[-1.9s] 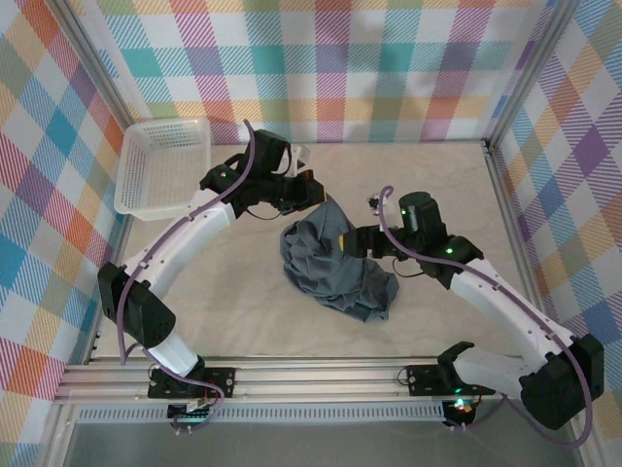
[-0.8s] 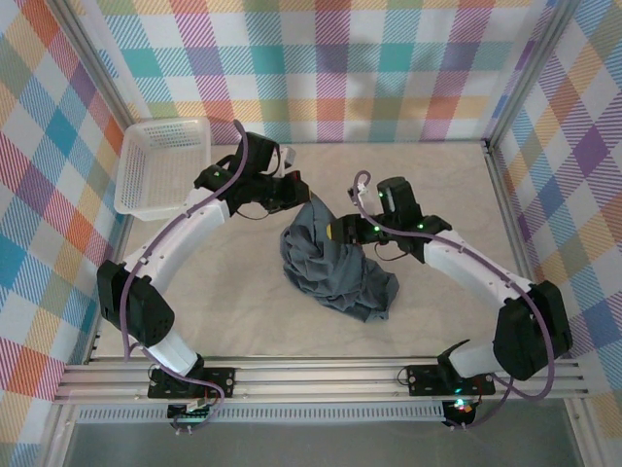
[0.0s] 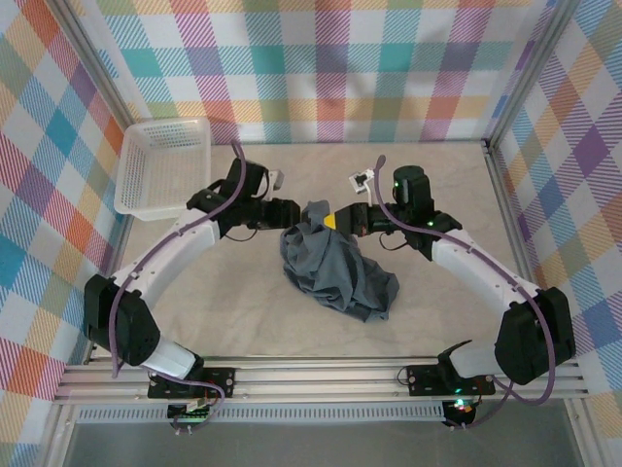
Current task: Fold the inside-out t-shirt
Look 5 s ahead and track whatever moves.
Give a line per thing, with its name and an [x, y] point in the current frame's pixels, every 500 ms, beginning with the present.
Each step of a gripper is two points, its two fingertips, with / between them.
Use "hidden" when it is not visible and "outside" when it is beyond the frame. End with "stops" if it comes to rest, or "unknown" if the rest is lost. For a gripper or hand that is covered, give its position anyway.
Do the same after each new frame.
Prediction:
robot's left gripper: [281, 218]/[297, 216] [295, 224]/[312, 221] [314, 217]/[314, 216] [313, 175]/[313, 174] [337, 199]/[338, 199] [337, 199]/[337, 199] [334, 200]/[335, 200] [333, 201]/[333, 201] [359, 213]/[359, 213] [313, 194]/[330, 194] [268, 235]/[285, 227]
robot's right gripper: [326, 221]/[326, 221] [325, 226]/[325, 226] [325, 226]/[325, 226] [360, 283]/[367, 280] [346, 227]/[360, 226] [337, 218]/[353, 218] [340, 210]/[355, 211] [374, 225]/[382, 226] [406, 217]/[424, 225] [393, 182]/[411, 189] [323, 240]/[324, 240]

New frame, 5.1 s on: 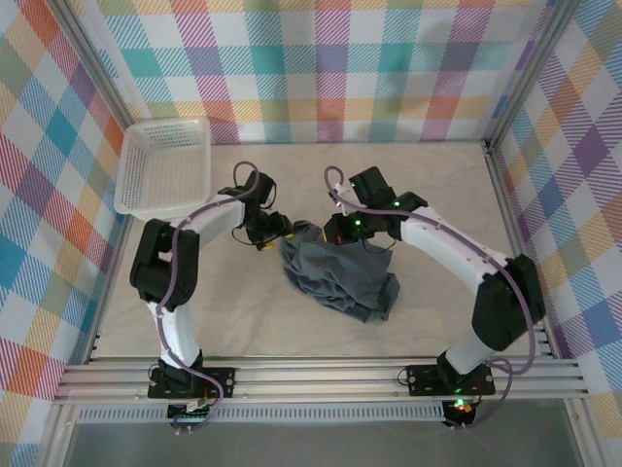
dark grey t-shirt: [341, 270] [341, 267] [316, 230] [297, 241] [290, 255] [289, 254] [289, 254] [272, 257] [276, 256] [286, 251] [287, 257]
robot's left gripper: [273, 244]/[288, 236] [292, 224]/[292, 223] [266, 132]/[266, 132] [301, 246]/[314, 248] [282, 226]/[301, 224] [278, 249]/[279, 249] [227, 250]/[227, 250] [211, 246]/[231, 237] [255, 272]/[268, 270] [263, 266]/[263, 265] [260, 272]/[260, 272]
robot's right gripper: [325, 237]/[325, 237] [318, 238]/[336, 234] [359, 219]/[360, 219] [376, 243]/[393, 246] [318, 244]/[333, 244] [347, 256]/[347, 256] [366, 244]/[372, 245] [306, 261]/[319, 259] [355, 249]/[355, 249] [343, 242]/[358, 241] [304, 243]/[305, 243]

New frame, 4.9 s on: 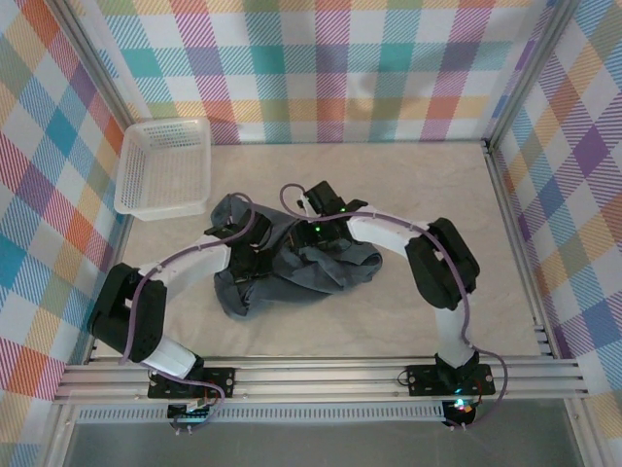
robot's left gripper: [261, 274]/[262, 274] [250, 260]/[266, 258] [297, 251]/[321, 262] [310, 224]/[310, 224] [319, 230]/[320, 230] [323, 226]/[323, 226] [293, 225]/[305, 223] [309, 236]/[323, 244] [303, 218]/[303, 218] [313, 215]/[313, 215] [312, 217]/[312, 217]
robot's right gripper: [296, 239]/[309, 236] [322, 219]/[323, 219] [331, 241]/[331, 241] [353, 222]/[353, 222] [360, 244]/[372, 243] [330, 248]/[341, 240] [326, 239]/[326, 239] [323, 235]/[323, 235] [340, 228]/[340, 228] [348, 233]/[363, 228] [324, 222]/[326, 219]

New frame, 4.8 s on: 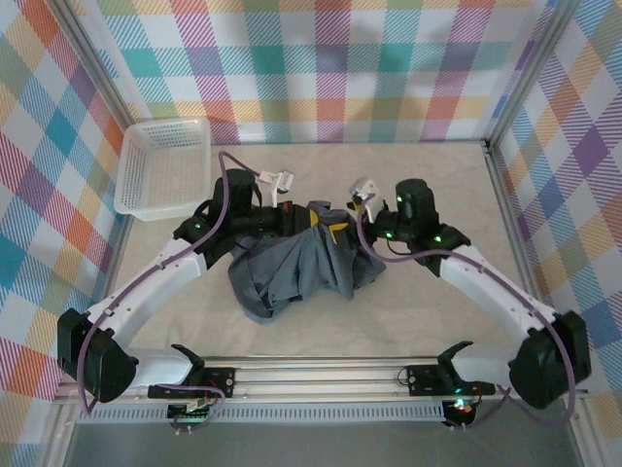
dark grey t-shirt: [296, 256] [295, 261] [294, 266] [294, 269] [294, 266] [293, 265] [290, 264] [292, 264] stops
robot's left gripper: [315, 218]/[315, 218] [270, 218]/[274, 217] [278, 244]/[292, 236] [279, 284]/[298, 279] [303, 292]/[312, 294] [315, 255]/[315, 255] [320, 253]/[321, 253] [313, 249]/[314, 249] [279, 237]/[290, 236] [307, 249]/[322, 247] [326, 239]/[326, 238]
robot's right gripper: [331, 228]/[347, 207] [341, 219]/[341, 219] [328, 259]/[328, 258] [338, 258]/[351, 251] [339, 296]/[351, 295] [364, 292]/[370, 293] [340, 272]/[356, 256] [331, 264]/[331, 264] [342, 240]/[342, 240] [340, 245]/[340, 245] [348, 245]/[348, 245]

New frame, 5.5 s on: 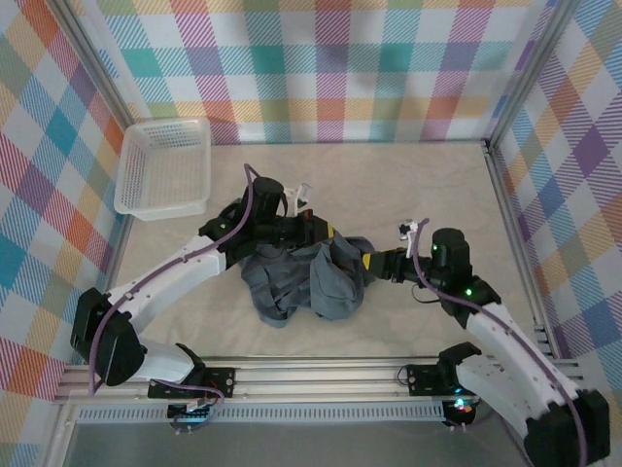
robot's left gripper: [332, 233]/[332, 233] [333, 235]/[333, 235] [325, 235]/[325, 235] [308, 224]/[308, 224] [308, 225]/[309, 225] [306, 227]/[306, 227] [304, 229]/[304, 229] [271, 231]/[283, 224] [284, 236]/[301, 231] [307, 234]/[326, 238] [273, 218]/[294, 219]
robot's right gripper: [364, 257]/[372, 255] [332, 254]/[344, 249] [332, 243]/[342, 240] [378, 258]/[382, 258] [324, 229]/[347, 228] [378, 243]/[390, 245] [366, 259]/[366, 259] [336, 214]/[337, 215] [348, 213]/[357, 214] [345, 234]/[355, 234] [321, 234]/[331, 232]

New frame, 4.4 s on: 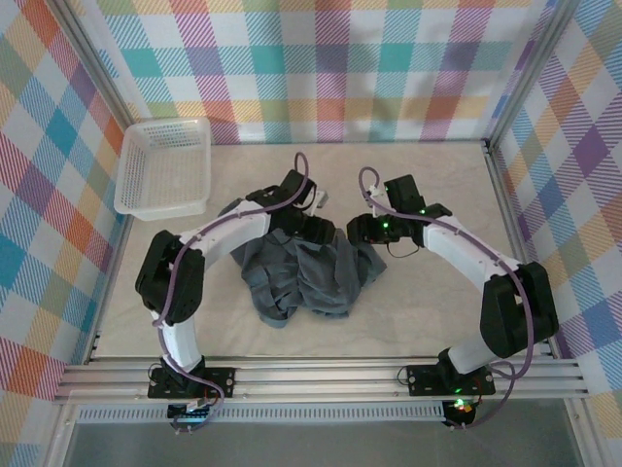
robot's left gripper: [310, 232]/[329, 236] [274, 214]/[294, 216] [272, 226]/[292, 226] [266, 234]/[286, 231] [297, 221]/[314, 235] [336, 215]/[336, 235] [341, 233]/[339, 244] [332, 236]/[332, 236] [332, 234]/[332, 234] [301, 207]/[314, 220] [244, 223]/[263, 224]
robot's right gripper: [347, 234]/[357, 234] [323, 235]/[333, 233] [316, 232]/[318, 231] [329, 220]/[329, 220] [333, 216]/[333, 216] [334, 225]/[334, 225] [336, 225]/[336, 225] [335, 231]/[342, 224] [331, 230]/[337, 225] [354, 222]/[354, 222] [379, 229]/[380, 229]

